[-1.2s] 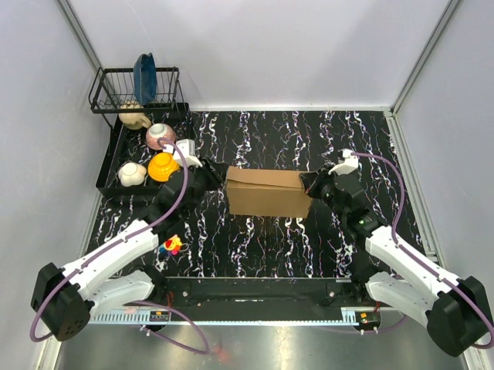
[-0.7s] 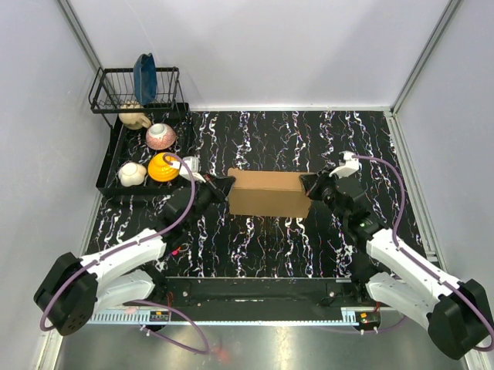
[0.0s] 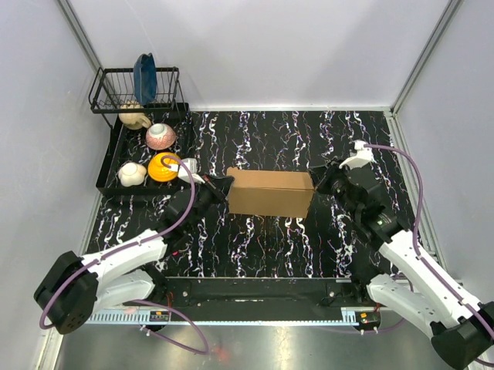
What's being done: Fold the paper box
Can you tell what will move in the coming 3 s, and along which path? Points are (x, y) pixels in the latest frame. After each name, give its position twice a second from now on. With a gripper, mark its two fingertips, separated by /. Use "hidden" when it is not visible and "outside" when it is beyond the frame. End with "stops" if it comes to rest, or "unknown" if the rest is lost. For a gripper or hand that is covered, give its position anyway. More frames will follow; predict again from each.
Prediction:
brown cardboard box: (270, 193) (269, 193) (268, 199) (267, 205) (266, 206) (265, 204) (263, 202)
robot's left gripper: (232, 177)/(232, 177) (231, 180)/(231, 180) (225, 197)/(225, 197) (205, 215)/(209, 214) (203, 211)/(221, 210) (200, 208)/(219, 204) (197, 208)/(216, 204)
robot's right gripper: (310, 168)/(311, 168) (307, 184)/(307, 184) (307, 196)/(307, 196) (314, 215)/(322, 218) (309, 207)/(325, 212) (301, 202)/(319, 207) (300, 186)/(317, 191)

